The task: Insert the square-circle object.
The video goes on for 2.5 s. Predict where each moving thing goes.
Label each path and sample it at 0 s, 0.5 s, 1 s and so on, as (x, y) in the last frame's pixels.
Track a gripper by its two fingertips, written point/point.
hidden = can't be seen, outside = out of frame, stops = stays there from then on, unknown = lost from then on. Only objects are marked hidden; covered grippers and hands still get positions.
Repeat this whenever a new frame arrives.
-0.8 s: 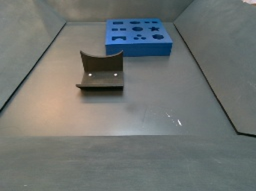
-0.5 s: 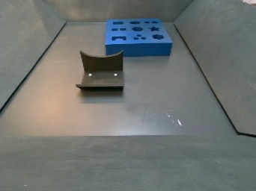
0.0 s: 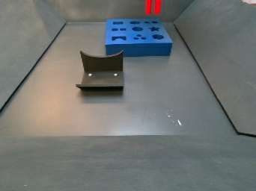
red square-circle peg: (154, 2) (153, 8) (152, 11) (154, 14) stops
robot gripper: outside (146, 3)/(162, 3) (145, 6)/(161, 6) (146, 14)/(162, 13) (147, 16)/(162, 14) (147, 15)/(162, 15)

